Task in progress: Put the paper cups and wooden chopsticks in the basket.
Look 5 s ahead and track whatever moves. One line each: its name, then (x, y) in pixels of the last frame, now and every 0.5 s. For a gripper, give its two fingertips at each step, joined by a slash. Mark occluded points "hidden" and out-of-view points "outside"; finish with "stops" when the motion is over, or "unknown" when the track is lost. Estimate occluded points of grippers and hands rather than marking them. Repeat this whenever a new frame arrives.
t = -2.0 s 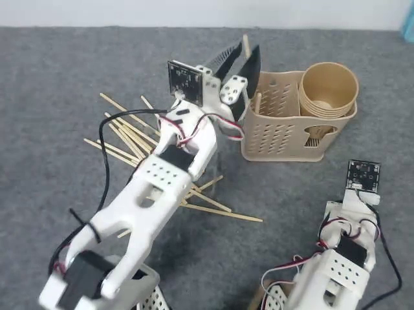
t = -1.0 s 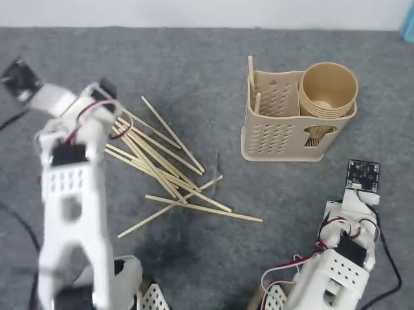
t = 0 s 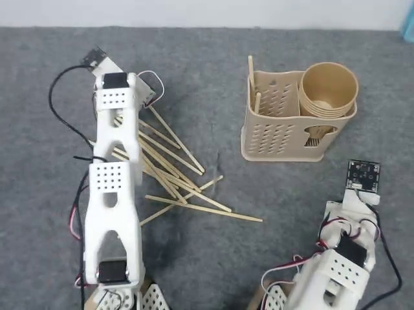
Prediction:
wooden chopstick: (173, 134) (168, 128) (163, 122) (165, 123) (179, 135) (199, 118) (221, 94) (243, 69) (253, 90) stops
left gripper: (140, 112)/(153, 103) (137, 103)/(147, 96) (135, 93)/(141, 89) (142, 86)/(147, 83) (165, 80)/(170, 78) (188, 67)/(194, 66) (212, 53)/(218, 52) (236, 38)/(242, 38) (218, 38)/(231, 40) (137, 44)/(154, 37) (77, 87)/(88, 75)

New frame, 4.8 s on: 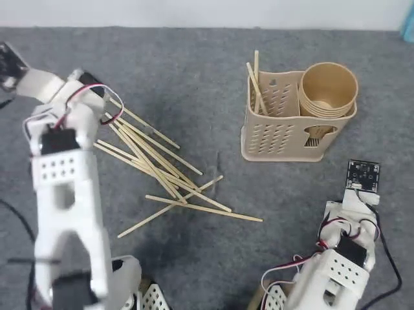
wooden chopstick: (140, 120) (140, 120) (140, 120) (140, 120) (141, 120) (152, 130) (154, 116) (161, 111) (173, 89) (211, 58) (249, 48)
left gripper: (72, 83)/(84, 71) (83, 93)/(94, 81) (94, 103)/(105, 90) (105, 107)/(114, 95) (110, 104)/(115, 98) (119, 107)/(123, 103) (124, 89)/(128, 86) (137, 88)/(141, 84) (150, 72)/(155, 69) (186, 29)/(193, 27) (232, 5)/(239, 5)

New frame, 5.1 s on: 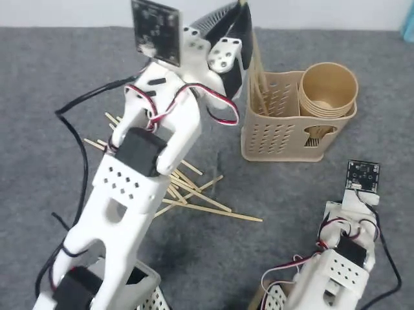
wooden chopstick: (256, 91) (253, 96) (253, 96) (253, 96) (253, 96) (253, 96) (253, 96) (253, 96) (253, 96) (253, 96) (248, 95)
wooden chopstick: (255, 46) (260, 88) (257, 90) (257, 90) (257, 90) (257, 90) (257, 90) (257, 90) (257, 90) (257, 90) (253, 89)
left gripper: (240, 2)/(247, 3) (257, 62)/(265, 63) (251, 97)/(262, 97) (196, 68)/(230, 75) (134, 123)/(155, 126) (71, 177)/(79, 176) (66, 172)/(72, 170) (60, 167)/(64, 163) (52, 156)/(59, 153) (50, 159)/(55, 155) (59, 167)/(65, 164)
right gripper: (339, 211)/(347, 212) (339, 211)/(347, 212) (339, 211)/(347, 212) (339, 211)/(347, 212) (352, 195)/(360, 197) (365, 180)/(374, 181) (382, 137)/(391, 138) (389, 107)/(397, 109) (370, 98)/(378, 100) (351, 102)/(358, 103) (342, 103)/(349, 105)

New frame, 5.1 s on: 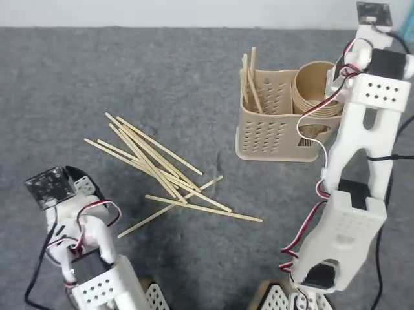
wooden chopstick: (256, 97) (228, 94) (217, 94) stops
wooden chopstick: (246, 94) (219, 95) (208, 96) stops
wooden chopstick: (252, 88) (227, 88) (231, 90) (241, 91) stops
beige plastic basket: (289, 115) (260, 113) (249, 113) stops
stack of brown paper cups: (320, 90) (290, 88) (278, 88) stops
wooden chopstick: (160, 145) (160, 145) (160, 145) hidden hidden hidden hidden hidden hidden hidden (156, 154)
left gripper: (61, 169)/(67, 166) (63, 167)/(70, 165) (53, 174)/(60, 171) (46, 180)/(55, 176) (47, 183)/(58, 177) (49, 186)/(61, 179) (50, 187)/(63, 180) stops
right gripper: (340, 103)/(348, 105) (310, 104)/(318, 105) (305, 98)/(315, 98) (276, 104)/(288, 102) (220, 121)/(234, 115) (165, 138)/(179, 128) (145, 150)/(158, 140) (149, 153)/(157, 145) (149, 153)/(155, 146) stops

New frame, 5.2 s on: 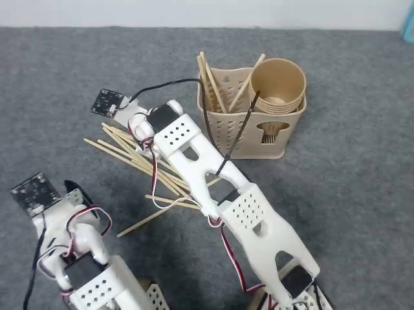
wooden chopstick: (156, 154) (157, 143) (158, 131) (159, 120) (187, 142) (196, 151) (191, 85) (215, 45) (210, 50) hidden hidden
wooden chopstick: (153, 155) (152, 141) (152, 127) (151, 113) (180, 136) (190, 143) (186, 77) (214, 39) (220, 26) (226, 41) (230, 52)
right gripper: (148, 155)/(153, 149) (150, 144)/(155, 138) (152, 133)/(157, 128) (155, 122)/(159, 117) (179, 141)/(184, 136) (186, 146)/(191, 141) (179, 74)/(186, 70) (207, 5)/(217, 5) (207, 0)/(217, 0) (222, 22)/(230, 23) (226, 50)/(238, 52)

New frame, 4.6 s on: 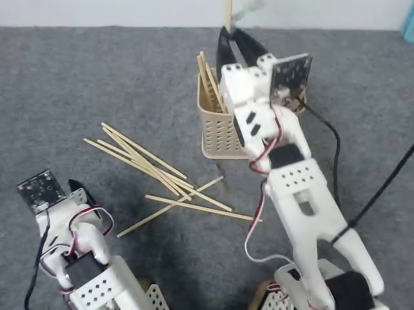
wooden chopstick: (227, 44) (230, 52) hidden (234, 92) stops
wooden chopstick: (141, 161) (141, 161) (141, 161) (141, 161) (141, 161) (141, 161) (143, 162) (148, 160) (169, 158) (180, 145) (178, 123)
wooden chopstick: (146, 164) (146, 164) (146, 164) (146, 164) (146, 164) (146, 164) (143, 162) (142, 159) (161, 154) (173, 140) (173, 118)
wooden chopstick: (182, 185) (182, 185) (182, 185) (182, 185) (182, 185) (182, 185) (181, 186) (180, 191) (197, 194) (209, 192) (211, 190)
left gripper: (55, 186)/(69, 179) (55, 186)/(69, 179) (55, 186)/(69, 179) (52, 187)/(66, 181) (47, 193)/(59, 184) (39, 199)/(49, 188) (34, 201)/(44, 190) stops
right gripper: (224, 26)/(233, 28) (228, 47)/(241, 48) (224, 54)/(240, 50) (176, 147)/(191, 137) (161, 179)/(175, 167) (152, 184)/(165, 170) (145, 173)/(154, 162) (149, 169)/(154, 163) (167, 165)/(172, 159) (174, 145)/(180, 140) (169, 118)/(177, 114)

